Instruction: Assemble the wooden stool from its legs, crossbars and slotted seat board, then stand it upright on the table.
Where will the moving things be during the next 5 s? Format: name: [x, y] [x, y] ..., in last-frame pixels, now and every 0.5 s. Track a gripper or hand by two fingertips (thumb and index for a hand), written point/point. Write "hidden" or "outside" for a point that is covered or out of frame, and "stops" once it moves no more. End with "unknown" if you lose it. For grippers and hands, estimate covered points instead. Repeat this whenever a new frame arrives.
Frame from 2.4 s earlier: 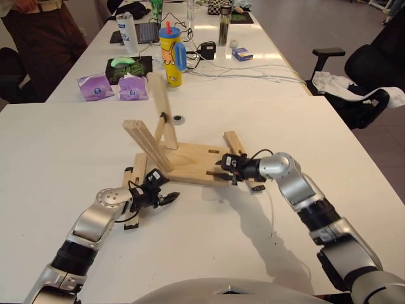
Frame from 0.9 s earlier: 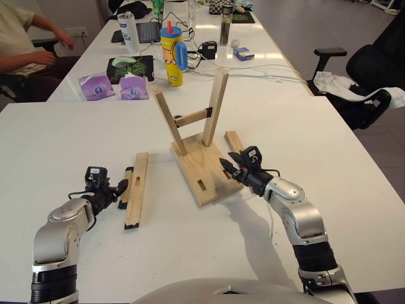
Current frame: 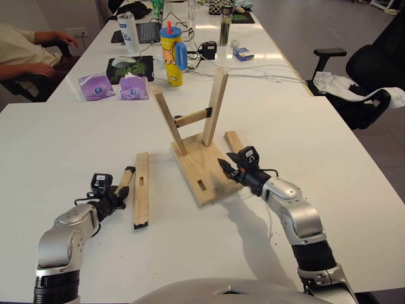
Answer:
short wooden crossbar: [125, 185] [114, 130] [160, 105] [209, 116] [220, 124] [238, 134] [247, 137] stops
left gripper: [118, 187]/[128, 187] [106, 132]/[120, 134] [153, 104]/[165, 110] [206, 110]/[214, 120] [205, 111]/[217, 124] [198, 111]/[217, 126] [189, 113]/[209, 127] [184, 113]/[205, 126] [184, 114]/[205, 127] [181, 114]/[202, 126] [178, 113]/[199, 124]
right gripper: [218, 158]/[227, 153] [212, 139]/[223, 136] [212, 109]/[223, 106] [217, 89]/[227, 87] [231, 98]/[239, 97] [248, 112]/[256, 110] [255, 117]/[262, 115] [255, 119]/[261, 117] [249, 124]/[255, 121] [248, 114]/[256, 111] [252, 84]/[264, 82]
human hand on the left: [51, 68]/[54, 74] [63, 61]/[67, 69] [57, 61]/[62, 69] [42, 64]/[46, 71] [30, 67]/[34, 74] [31, 66]/[34, 74] [34, 66]/[38, 73] [37, 64]/[41, 71] [36, 65]/[39, 72] [32, 65]/[35, 73] [30, 65]/[33, 73]

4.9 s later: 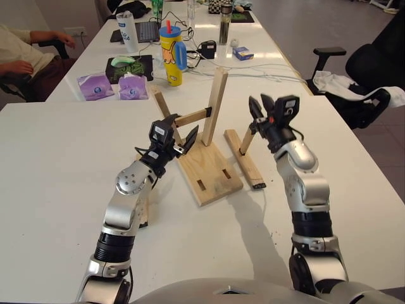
slotted wooden seat board: [206, 168] [206, 168] [206, 168] [206, 168] [206, 168] [204, 167] [201, 162] [197, 157] stops
wooden stool leg: [170, 122] [170, 122] [170, 122] [170, 122] [170, 122] [169, 119] [169, 112] [168, 106] stops
short wooden crossbar: [193, 117] [193, 117] [193, 117] [193, 117] [193, 117] [193, 115] [192, 111] [191, 107] stops
short wooden crossbar: [247, 139] [248, 139] [247, 140] [246, 140] [247, 139] [255, 125] [267, 95] [279, 65] [243, 102] [243, 116] [217, 113]
wooden stool leg: [245, 160] [245, 160] [245, 160] [244, 159] [243, 159] [242, 146] [240, 114] [238, 82] [209, 132] [214, 148] [192, 145]
left gripper: [178, 114]/[199, 125] [180, 110]/[201, 122] [178, 110]/[199, 122] [181, 120]/[200, 133] [196, 150]/[210, 168] [206, 165]/[216, 184] [191, 145]/[204, 159] [177, 126]/[193, 133] [193, 123]/[202, 127] [192, 128]/[198, 132] [171, 129]/[175, 132]
right gripper: [250, 96]/[261, 94] [259, 34]/[274, 31] [236, 93]/[246, 92] [240, 116]/[251, 112] [243, 161]/[257, 155] [238, 153]/[254, 150] [237, 127]/[253, 126] [237, 101]/[251, 101] [221, 152]/[229, 143] [227, 166]/[232, 156] [228, 168]/[228, 159]
human hand on the left: [30, 65]/[33, 73] outside outside outside outside outside outside outside outside outside [80, 39]/[84, 49]
human hand on the right: [68, 42]/[75, 47] [70, 42]/[77, 48] [68, 44]/[76, 50] [69, 43]/[76, 48] [68, 43]/[75, 49] [69, 43]/[76, 49] [70, 43]/[77, 48] [70, 42]/[77, 48] [69, 42]/[76, 48] [69, 42]/[76, 48] [78, 40]/[85, 46]

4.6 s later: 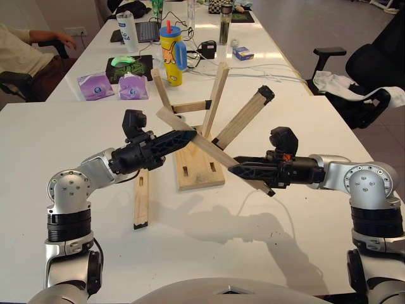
slotted wooden seat board: [197, 157] [197, 157] [197, 157] [196, 156] [197, 156] [196, 155] [194, 155] [191, 155] [188, 154] stops
short wooden crossbar: [243, 118] [210, 111] [169, 116] [185, 134] [197, 144] [199, 148] [196, 147] [190, 147] [183, 146] [180, 146] [179, 146]
wooden stool leg: [215, 151] [186, 144] [143, 136] [157, 146] [166, 147] [167, 147] [164, 146] [159, 145] [152, 141] [149, 139] [148, 139]
wooden stool leg: [142, 190] [142, 190] [142, 190] [142, 190] [142, 190] [142, 190] [141, 191] [138, 189] [126, 177] [135, 97] [187, 61]
left gripper: [192, 129]/[197, 133] [166, 129]/[170, 132] [131, 122]/[136, 128] [151, 130]/[155, 142] [158, 129]/[168, 148] [138, 153]/[155, 168] [121, 172]/[146, 180] [126, 193]/[149, 194] [117, 182]/[134, 182] [124, 102]/[145, 103] [169, 70]/[190, 77]
right gripper: [228, 169]/[233, 158] [228, 168]/[227, 159] [212, 184]/[217, 165] [208, 190]/[212, 172] [207, 191]/[211, 173] [204, 191]/[209, 173] [200, 190]/[207, 173] [196, 190]/[203, 173] [190, 187]/[199, 171] [203, 181]/[214, 168] [236, 158]/[238, 149]
human hand on the left: outside [80, 39]/[84, 49] [116, 33]/[120, 34] [119, 37]/[123, 39] [118, 37]/[122, 39] [118, 32]/[122, 34] [76, 54]/[80, 57] [21, 84]/[24, 90] [30, 79]/[32, 85] [48, 73]/[49, 81] [65, 70]/[64, 78]
human hand on the right: [69, 42]/[76, 48] [80, 39]/[87, 46] [112, 23]/[116, 23] [116, 25]/[121, 26] [116, 27]/[120, 28] [116, 24]/[121, 24] [96, 42]/[100, 43] [70, 66]/[73, 68] [77, 60]/[80, 60] outside outside

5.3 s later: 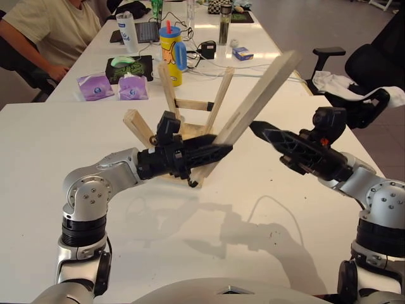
slotted wooden seat board: [186, 154] [186, 154] [186, 154] [186, 154] [186, 154] [186, 154] [182, 155] [178, 153] [173, 150] stops
wooden stool leg: [171, 100] [171, 100] [171, 100] [171, 100] [171, 100] [170, 101] [163, 101] [155, 101] [152, 99] stops
wooden stool leg: [217, 103] [217, 103] [217, 103] [217, 103] [217, 103] [217, 104] [210, 103] [202, 102] [199, 99] stops
short wooden crossbar: [194, 105] [194, 105] [194, 105] [194, 105] [194, 105] [193, 105] [186, 105] [178, 105] [175, 102] stops
short wooden crossbar: [179, 146] [179, 146] [179, 146] [179, 146] [179, 146] [179, 146] [176, 148] [169, 148] [164, 144] stops
wooden stool leg: [148, 139] [148, 139] [148, 139] [148, 139] [148, 139] [148, 140] [144, 142] [137, 143] [133, 139] stops
wooden stool leg: [244, 118] [239, 156] [241, 156] [246, 140] [230, 138] [218, 141] [206, 144] [198, 145] [193, 141] stops
left gripper: [220, 136]/[233, 148] [216, 165]/[226, 179] [212, 169]/[222, 184] [196, 173]/[205, 187] [189, 174]/[198, 189] [188, 175]/[197, 189] [188, 174]/[198, 188] [187, 173]/[198, 187] [171, 168]/[184, 182] stops
right gripper: [263, 132]/[251, 123] [261, 125]/[248, 122] [256, 129]/[250, 126] [252, 123]/[255, 117] [233, 125]/[236, 117] [214, 134]/[217, 121] [199, 142]/[202, 127] [189, 144]/[192, 128] [185, 140]/[188, 125] [184, 139]/[187, 124] [200, 155]/[206, 139]
human hand on the left: [67, 69]/[66, 77] [50, 73]/[52, 81] [21, 78]/[23, 85] [25, 78]/[27, 85] [58, 72]/[58, 79] [71, 67]/[69, 74] [72, 67]/[70, 73] [62, 69]/[60, 76] [33, 76]/[34, 83] [14, 83]/[15, 91] [36, 78]/[38, 85]

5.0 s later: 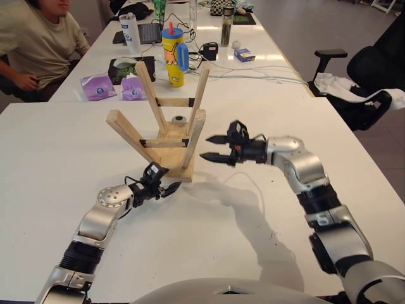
slotted wooden seat board: [173, 151] [175, 150] [172, 150] [171, 149] [171, 150] [170, 151] [168, 152] [179, 169] stops
wooden stool leg: [152, 99] [153, 98] [151, 99] [149, 97] [149, 98] [149, 98] [149, 99] [190, 112] [199, 116] stops
wooden stool leg: [198, 99] [199, 98] [196, 99] [194, 96] [195, 97] [195, 99] [195, 101] [218, 140] [223, 149] stops
short wooden crossbar: [175, 102] [176, 102] [173, 103] [172, 100] [172, 101] [172, 102] [172, 104] [200, 128] [207, 134] stops
short wooden crossbar: [165, 143] [166, 142] [164, 143] [163, 142] [163, 142] [160, 144] [157, 146] [145, 147] stops
wooden stool leg: [134, 138] [136, 137] [134, 138] [132, 137] [132, 138] [129, 138] [126, 139] [133, 129] stops
wooden stool leg: [194, 139] [195, 138] [193, 139] [193, 138] [192, 139] [189, 141] [185, 143] [146, 162] [141, 169] stops
left gripper: [169, 170]/[182, 182] [170, 168]/[183, 179] [171, 168]/[185, 178] [155, 160]/[174, 166] [74, 124]/[103, 122] [97, 151]/[123, 150] [121, 177]/[143, 177] [118, 177]/[139, 177] [101, 193]/[126, 191] [110, 189]/[136, 189] [118, 190]/[142, 191]
right gripper: [200, 155]/[206, 139] [184, 93]/[191, 85] [178, 81]/[188, 76] [234, 92]/[245, 91] [231, 120]/[240, 120] [206, 123]/[211, 119] [181, 127]/[181, 118] [159, 161]/[165, 152] [222, 179]/[230, 174] [232, 170]/[237, 167] [224, 170]/[226, 176]
human hand on the left: [36, 78]/[38, 85] [61, 73]/[60, 80] [93, 44]/[96, 49] [117, 33]/[120, 35] [110, 28]/[109, 24] [112, 29]/[111, 25] [114, 30]/[113, 27] [79, 40]/[78, 36] [55, 61]/[56, 65] [47, 65]/[48, 72] [46, 66]/[48, 72]
human hand on the right: outside outside [109, 5]/[106, 1] outside [112, 4]/[116, 2] outside outside [77, 33]/[82, 30] [38, 14]/[37, 7] [24, 6]/[20, 1] [31, 14]/[29, 11]

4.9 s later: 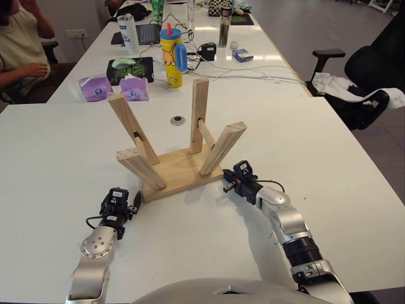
slotted wooden seat board: [180, 172] [187, 171] [198, 158] [215, 153] [215, 153] [215, 152] [212, 117] [164, 81] [131, 73] [132, 74] [124, 69]
wooden stool leg: [199, 116] [208, 115] [207, 115] [213, 130] [213, 130] [211, 130] [207, 109] [187, 98] [176, 101] [177, 102] [167, 102]
wooden stool leg: [223, 148] [232, 146] [223, 99] [220, 100] [220, 100] [218, 100] [206, 78] [169, 75] [149, 84] stops
short wooden crossbar: [207, 134] [216, 133] [214, 109] [215, 118] [215, 118] [213, 117] [205, 95] [178, 89] [163, 95] [163, 96] [159, 96]
short wooden crossbar: [140, 149] [149, 143] [154, 120] [168, 137] [168, 137] [167, 139] [164, 118] [137, 112] [121, 119] [122, 120] [113, 113]
wooden stool leg: [134, 130] [144, 126] [151, 127] [167, 146] [167, 146] [167, 147] [166, 130] [147, 125] [135, 130] [137, 131] [119, 124]
wooden stool leg: [142, 170] [151, 163] [153, 114] [167, 118] [167, 118] [166, 120] [159, 102] [128, 102] [110, 111] [110, 112] [108, 100]
left gripper: [116, 190]/[140, 191] [127, 189]/[149, 191] [134, 166]/[154, 170] [154, 159]/[173, 165] [171, 160]/[184, 175] [177, 164]/[188, 173] [178, 130]/[191, 131] [129, 98]/[136, 89] [95, 96]/[97, 76] [128, 133]/[137, 123] [131, 147]/[148, 152]
right gripper: [223, 170]/[224, 175] [230, 170]/[232, 176] [241, 141]/[244, 148] [254, 134]/[256, 141] [263, 141]/[266, 147] [254, 142]/[257, 147] [248, 149]/[247, 155] [241, 150]/[239, 156] [235, 149]/[234, 155] [235, 151]/[234, 156] [232, 152]/[231, 157]
human hand on the left: [46, 67]/[47, 72] [49, 66]/[51, 72] [47, 67]/[49, 72] [47, 64]/[49, 70] [56, 65]/[58, 70] [75, 57]/[77, 61] [82, 55]/[85, 58] [82, 56]/[84, 59] [68, 62]/[71, 67] [55, 68]/[58, 74] [55, 65]/[57, 71]
human hand on the right: [24, 6]/[20, 1] [58, 46]/[63, 49] [56, 44]/[61, 48] [56, 44]/[61, 48] [59, 44]/[64, 47] [72, 41]/[76, 44] [81, 39]/[85, 43] [81, 39]/[86, 43] [69, 41]/[74, 45] [64, 44]/[69, 47] [55, 44]/[60, 48]

